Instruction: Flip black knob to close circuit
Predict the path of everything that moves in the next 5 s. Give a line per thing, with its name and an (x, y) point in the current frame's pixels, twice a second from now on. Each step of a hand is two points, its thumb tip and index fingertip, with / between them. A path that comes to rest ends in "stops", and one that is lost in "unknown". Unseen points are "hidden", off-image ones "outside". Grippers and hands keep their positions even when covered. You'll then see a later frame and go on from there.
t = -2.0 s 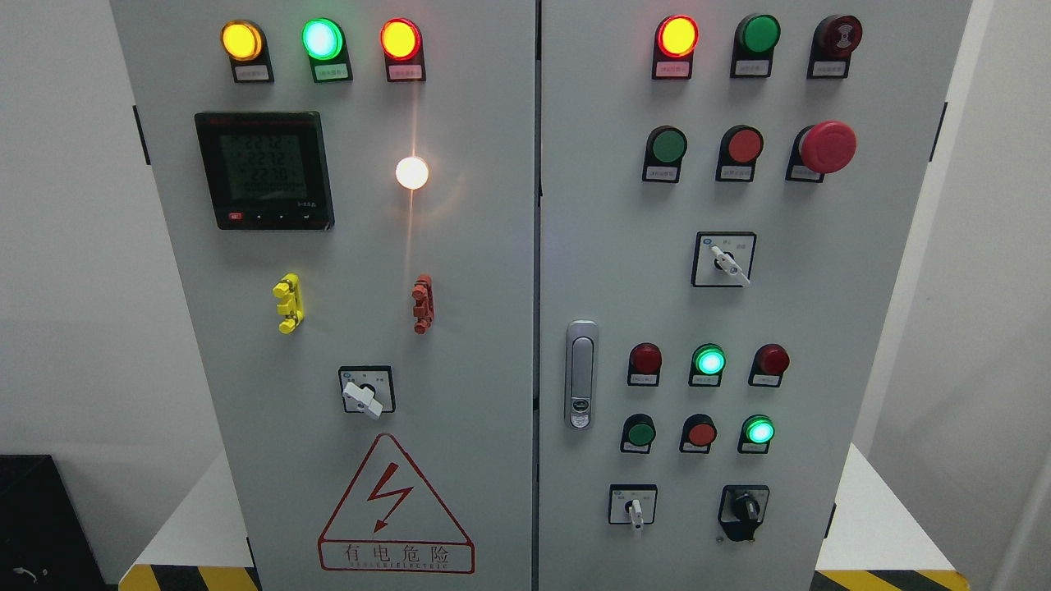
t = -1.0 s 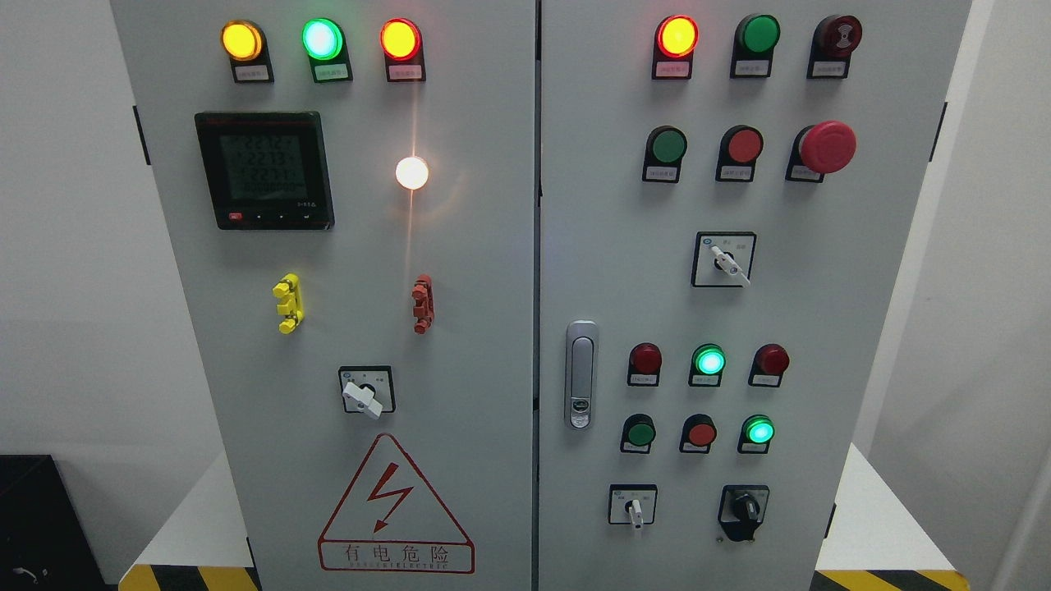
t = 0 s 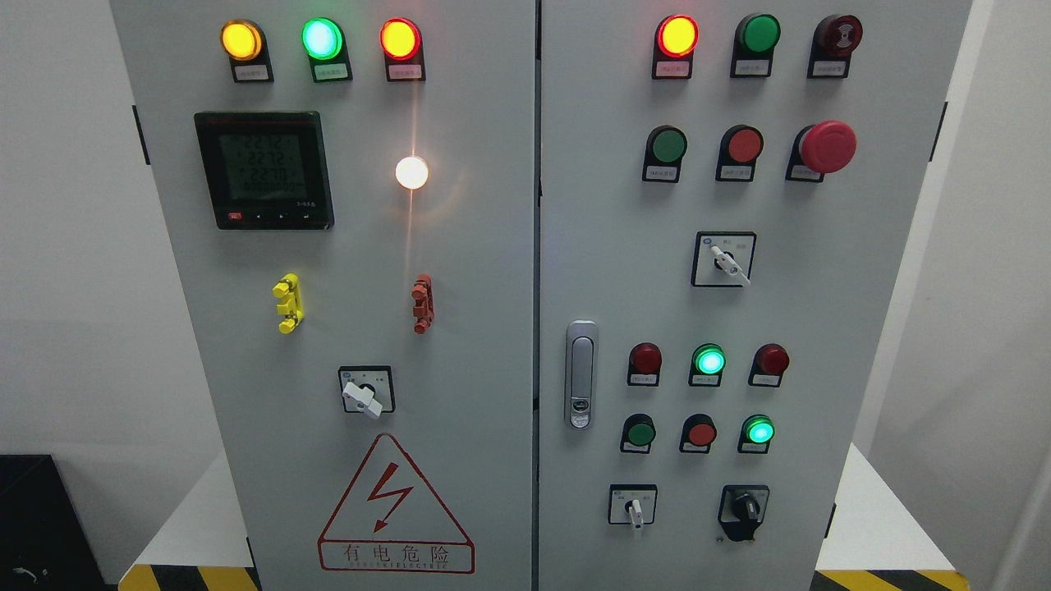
five-fingered robot hand: outside outside outside outside outside outside (721, 586)/(785, 584) (718, 578)/(781, 577) (711, 563)/(773, 563) (711, 546)/(773, 547) (714, 529)/(775, 532)

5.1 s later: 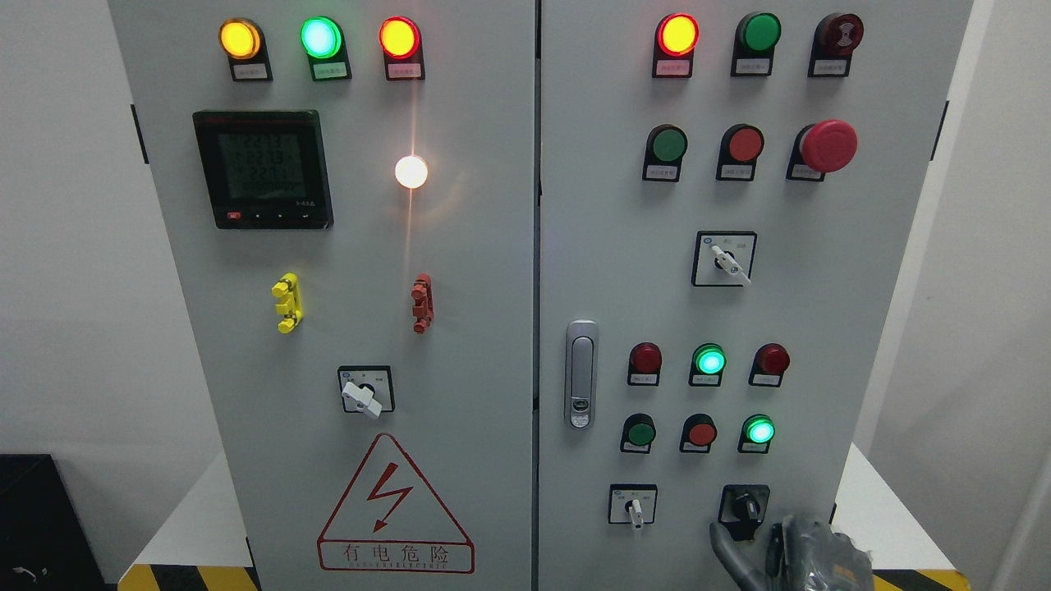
five-fingered robot hand: (714, 525)/(775, 529) (718, 525)/(778, 529) (728, 525)/(794, 529) (738, 530)/(805, 530) (746, 532)/(810, 530) (750, 531)/(814, 529) (749, 530)/(813, 529) (742, 530)/(807, 531) (731, 534)/(795, 537) (719, 557)/(782, 555) outside

